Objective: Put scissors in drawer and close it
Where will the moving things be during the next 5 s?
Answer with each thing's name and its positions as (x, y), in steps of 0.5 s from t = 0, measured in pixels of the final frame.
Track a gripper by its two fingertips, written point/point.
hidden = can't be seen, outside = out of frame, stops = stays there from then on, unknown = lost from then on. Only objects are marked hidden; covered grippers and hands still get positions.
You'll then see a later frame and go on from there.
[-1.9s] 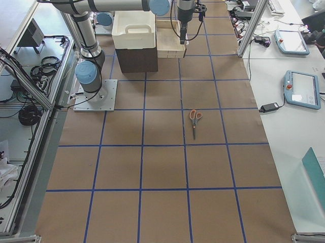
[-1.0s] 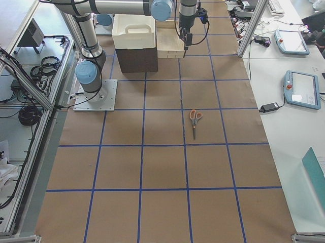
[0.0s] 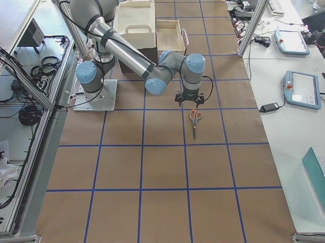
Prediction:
orange-handled scissors: (195, 121) (195, 121) (195, 121) (195, 121) (195, 121) (194, 121) (195, 111) (198, 98) (193, 78) (184, 55) (176, 32)
robot's right gripper: (180, 105)/(196, 107) (184, 119)/(198, 119) (189, 122)/(202, 121) (188, 122)/(202, 121) (188, 122)/(200, 122) (188, 125)/(197, 125) (191, 125)/(195, 125) (196, 110)/(200, 110) (196, 72)/(201, 72) (186, 39)/(191, 39) (173, 29)/(177, 29)

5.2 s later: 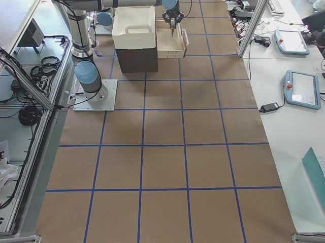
orange-handled scissors: (173, 23) (172, 27) (172, 31) (172, 35) (172, 36) stops
robot's right gripper: (171, 29)/(175, 29) (170, 33)/(174, 32) (170, 37)/(174, 36) (170, 38)/(173, 38) (170, 40)/(173, 40) (170, 41)/(173, 41) (170, 41)/(173, 41) (170, 41)/(173, 41) (167, 41)/(175, 41) (166, 36)/(179, 36) (171, 34)/(185, 34)

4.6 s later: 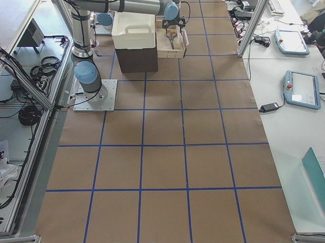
wooden drawer with white handle: (171, 38) (171, 38) (171, 38) (171, 38) (171, 38) (171, 38) (170, 38) (170, 38) (168, 38) (167, 38) (164, 38)
robot's left gripper: outside outside outside/(190, 2) (193, 11)/(196, 18) (194, 25)/(197, 32) (190, 31)/(192, 39) (187, 31)/(189, 39) (184, 31)/(186, 39) (183, 30)/(185, 38) (182, 29)/(184, 37) (180, 28)/(182, 36)
robot's right gripper: (167, 33)/(180, 33) (174, 36)/(188, 37) (173, 38)/(186, 42) (176, 34)/(184, 42) (178, 32)/(179, 41) (178, 31)/(178, 41) stops

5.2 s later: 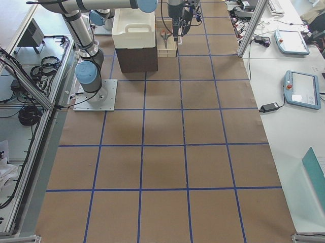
orange-handled scissors: (165, 38) (164, 38) (161, 38) (159, 38) (159, 38) (158, 38) hidden hidden hidden hidden hidden
wooden drawer with white handle: (163, 38) (161, 38) (159, 38) (157, 38) (156, 38) (155, 38) (153, 38) (150, 38) (148, 38) (145, 38) (144, 38)
robot's left gripper: (179, 28)/(181, 36) (177, 28)/(179, 36) (174, 28)/(177, 37) (172, 28)/(174, 36) (173, 28)/(175, 36) (172, 28)/(175, 36) (169, 29)/(171, 38) (166, 28)/(168, 37) (163, 27)/(165, 37) (161, 28)/(163, 38) (161, 28)/(162, 37)

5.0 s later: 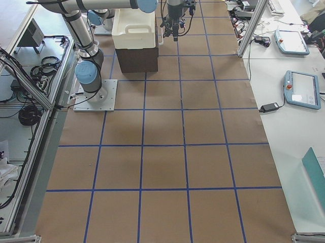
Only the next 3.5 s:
robot's left gripper: (160, 28)/(162, 37) (162, 27)/(164, 36) (177, 19)/(181, 26) outside/(192, 5) outside outside outside outside

